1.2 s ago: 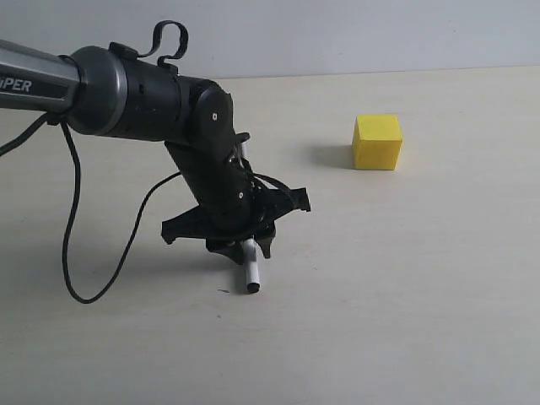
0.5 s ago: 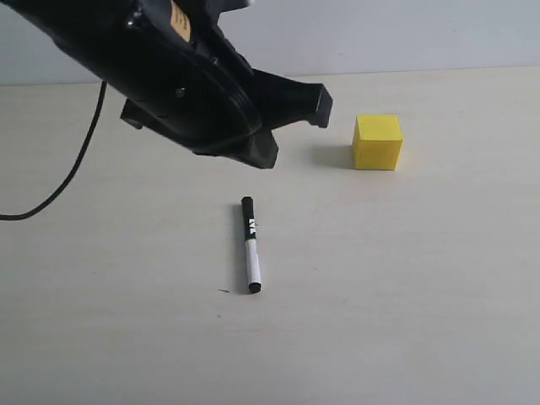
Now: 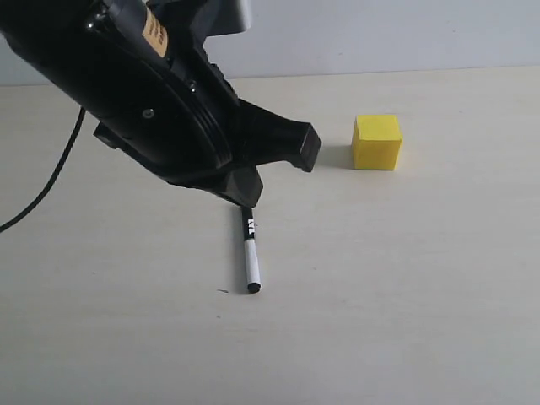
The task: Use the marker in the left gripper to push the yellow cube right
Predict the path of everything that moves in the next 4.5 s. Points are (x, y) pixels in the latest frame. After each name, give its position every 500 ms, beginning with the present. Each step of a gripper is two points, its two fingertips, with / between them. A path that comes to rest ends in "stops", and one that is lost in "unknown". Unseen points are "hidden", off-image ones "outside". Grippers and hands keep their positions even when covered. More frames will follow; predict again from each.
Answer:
robot's left gripper: (251, 194)/(252, 194) (280, 163)/(281, 163) (198, 164)/(199, 164) (9, 181)/(10, 181) outside outside outside stops

